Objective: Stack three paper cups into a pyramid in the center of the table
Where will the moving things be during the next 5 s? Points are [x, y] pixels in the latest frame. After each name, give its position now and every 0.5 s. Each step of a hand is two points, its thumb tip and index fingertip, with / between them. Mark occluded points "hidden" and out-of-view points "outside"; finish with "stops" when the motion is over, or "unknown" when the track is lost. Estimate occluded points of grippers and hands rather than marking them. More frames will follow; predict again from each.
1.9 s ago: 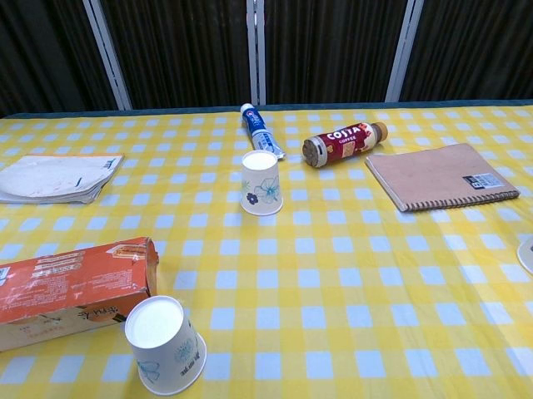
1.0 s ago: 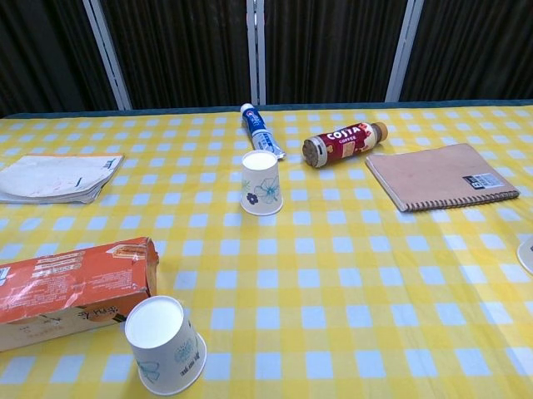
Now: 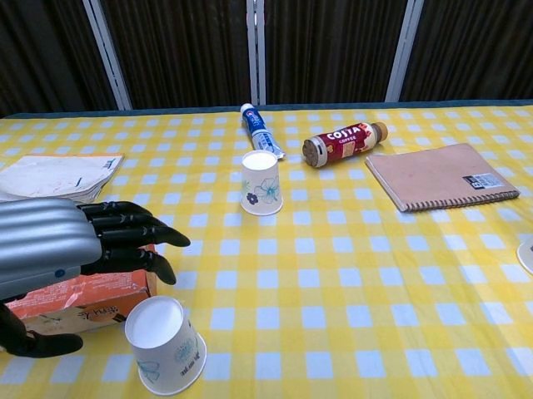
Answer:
white paper cup with blue flowers: [167, 345] [167, 345] [166, 298] [160, 197] [177, 156] [212, 164] [217, 181] stops
left robot hand: [81, 342]/[172, 282] [116, 349]/[189, 308] [127, 295]/[182, 264] [127, 194]/[170, 165] [157, 153]/[185, 129] [197, 160]/[220, 136] [196, 171]/[231, 117] [142, 171]/[180, 103] [17, 195]/[57, 103] outside outside

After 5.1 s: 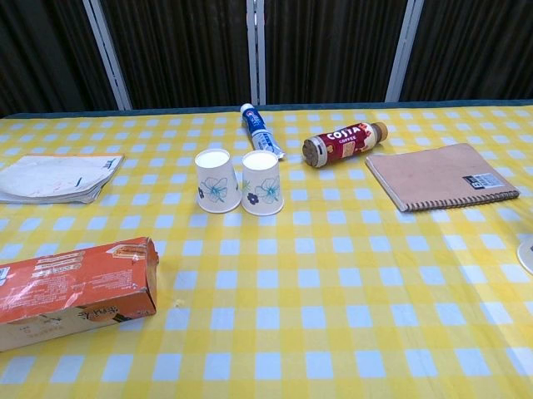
floral paper cup with black-marked base: [530, 254] [530, 254] [529, 247] [488, 187] [390, 138] [293, 110] [242, 115] [230, 127] [224, 131] stops
right robot hand: outside outside outside [518, 176]/[494, 137] [417, 132]/[399, 96] [313, 101]/[302, 68] [258, 107]/[248, 75] [247, 120]/[234, 87] [251, 129]/[233, 85] [292, 122]/[269, 64] [408, 106]/[383, 27]

